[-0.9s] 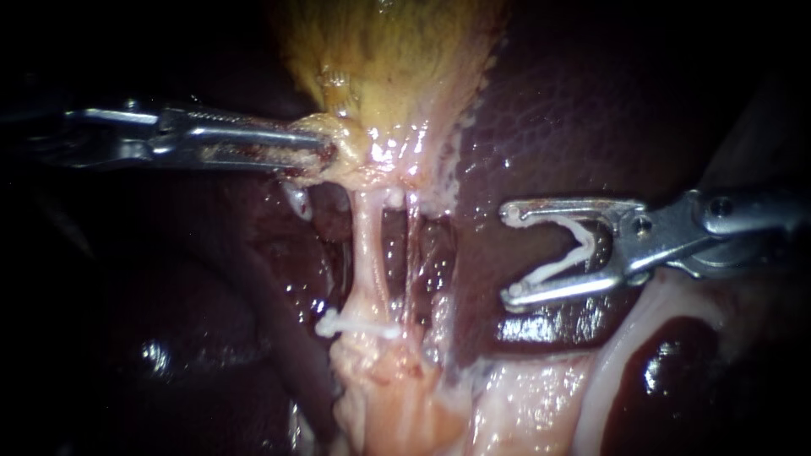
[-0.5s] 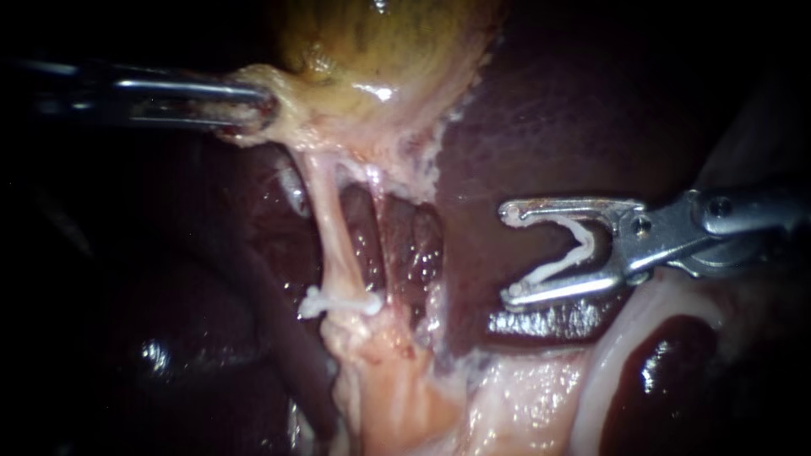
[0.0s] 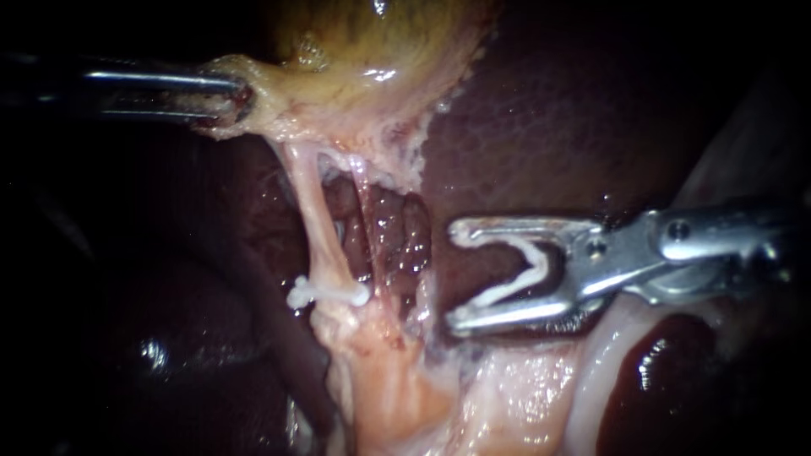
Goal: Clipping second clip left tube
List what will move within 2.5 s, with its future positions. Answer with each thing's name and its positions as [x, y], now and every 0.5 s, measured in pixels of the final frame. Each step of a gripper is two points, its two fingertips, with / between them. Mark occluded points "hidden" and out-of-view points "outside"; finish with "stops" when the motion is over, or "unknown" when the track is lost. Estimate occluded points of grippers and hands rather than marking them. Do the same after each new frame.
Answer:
white surgical clip: [509, 274] [398, 284] [362, 282] [335, 305] [322, 331] [314, 333]
left gripper: [251, 90]/[245, 111] [251, 94]/[245, 114] [254, 95]/[247, 115] [255, 98]/[249, 119] [256, 105]/[250, 127] [257, 109]/[250, 130]
right gripper: [452, 232]/[449, 323] [348, 251]/[333, 332] [328, 248]/[308, 326] [295, 274]/[281, 352] [272, 304]/[264, 382] [263, 315]/[259, 356]

